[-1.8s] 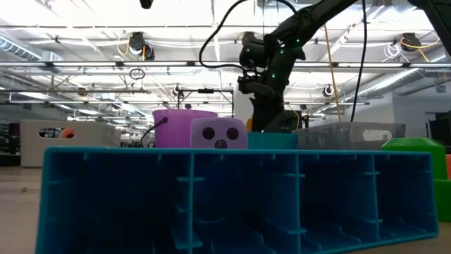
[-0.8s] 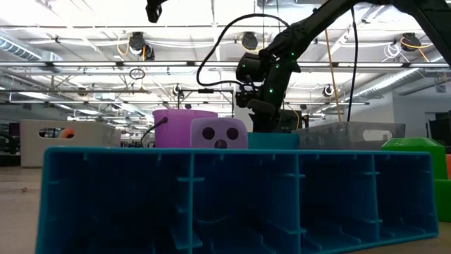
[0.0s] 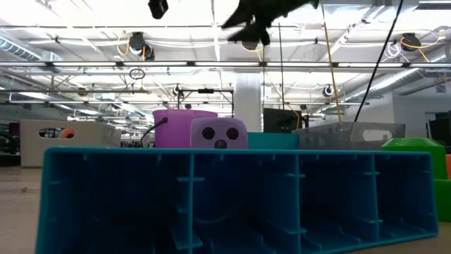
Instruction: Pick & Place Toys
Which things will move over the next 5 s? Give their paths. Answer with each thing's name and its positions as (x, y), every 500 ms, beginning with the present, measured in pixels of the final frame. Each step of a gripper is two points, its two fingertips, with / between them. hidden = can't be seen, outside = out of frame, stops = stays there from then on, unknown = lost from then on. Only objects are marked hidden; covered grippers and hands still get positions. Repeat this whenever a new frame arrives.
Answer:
robot's left gripper: outside (140, 27)/(137, 0) (90, 43)/(92, 21) (55, 51)/(58, 31) (96, 100)/(109, 93) (151, 115)/(161, 104) (147, 119)/(170, 107) (154, 140)/(178, 131) (158, 148)/(184, 138) (156, 149)/(182, 140) (138, 153)/(164, 147)
robot's right gripper: (224, 25)/(230, 37) (215, 5)/(222, 19) (212, 20)/(221, 37) (215, 23)/(223, 41) (220, 5)/(225, 26) outside/(260, 8) (288, 15)/(287, 35) stops

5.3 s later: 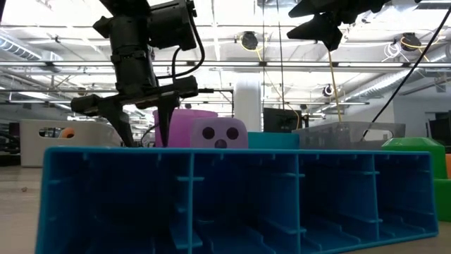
robot's left gripper: (135, 153)/(166, 147) (126, 155)/(177, 144) (128, 155)/(178, 143) (134, 173)/(186, 160) (127, 174)/(180, 163) (112, 173)/(164, 169) (103, 171)/(155, 171) (102, 172)/(155, 171) (100, 172)/(153, 172) (103, 172)/(150, 172) (127, 155)/(164, 151)

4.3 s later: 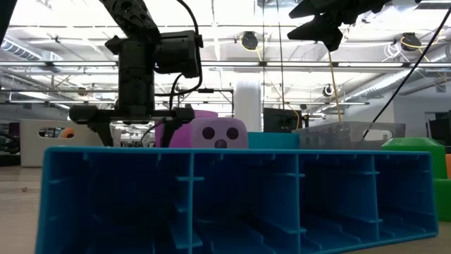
white card box: hidden hidden (180, 110) (200, 86) (228, 53) (230, 51) (231, 52) (229, 49) (236, 33) (290, 58) (345, 98)
robot's left gripper: (103, 172)/(148, 172) (112, 167)/(153, 166) (148, 133)/(179, 124) (204, 87)/(219, 66) (217, 71)/(229, 47) (220, 68)/(232, 43) (220, 69)/(232, 42) (224, 62)/(234, 33) (225, 34)/(224, 3) outside outside
robot's right gripper: (290, 18)/(289, 36) (290, 18)/(289, 36) (287, 12)/(286, 29) (266, 10)/(270, 24) (248, 23)/(257, 36) (233, 34)/(242, 49) (231, 42)/(237, 51) (234, 41)/(237, 45) (244, 27)/(247, 30) (300, 39)/(303, 42) (340, 91)/(345, 94)

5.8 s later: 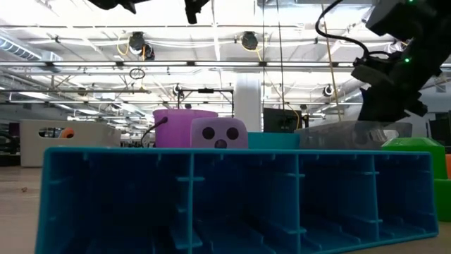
robot's left gripper: outside outside outside outside outside (208, 50)/(216, 9) (172, 88)/(185, 68) (169, 93)/(182, 80) (169, 93)/(183, 81) (170, 116)/(179, 105) (183, 130)/(187, 125)
robot's right gripper: (355, 128)/(361, 131) (323, 98)/(331, 108) (312, 63)/(316, 76) stops

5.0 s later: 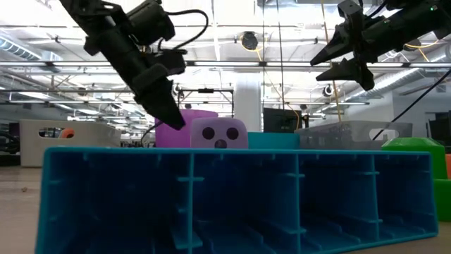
robot's left gripper: (183, 130)/(187, 125) (187, 145)/(189, 145) (195, 157)/(198, 159) (194, 158)/(196, 159) (195, 158)/(197, 158) (199, 155)/(201, 154) (203, 153)/(205, 152) (201, 154)/(208, 150) (206, 160)/(214, 156) (212, 155)/(221, 152) (210, 158)/(216, 157)
robot's right gripper: (311, 63)/(316, 77) (306, 50)/(310, 65) (305, 50)/(309, 65) (304, 54)/(309, 68) stops

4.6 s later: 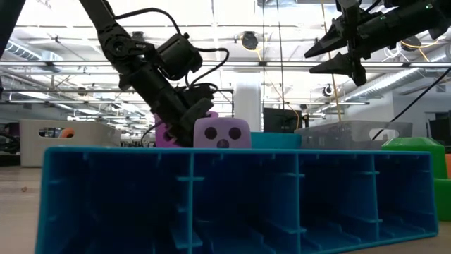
teal bowl: (273, 148) (273, 148) (278, 148) (280, 148) stops
robot's left gripper: (211, 156)/(220, 153) (210, 158)/(215, 157) (211, 157)/(214, 156) (212, 158)/(214, 157) (214, 141)/(217, 137) (209, 134)/(208, 141) (209, 144)/(209, 154) (211, 149)/(209, 159) (225, 153)/(223, 165) (229, 150)/(230, 153) (233, 134)/(233, 135)

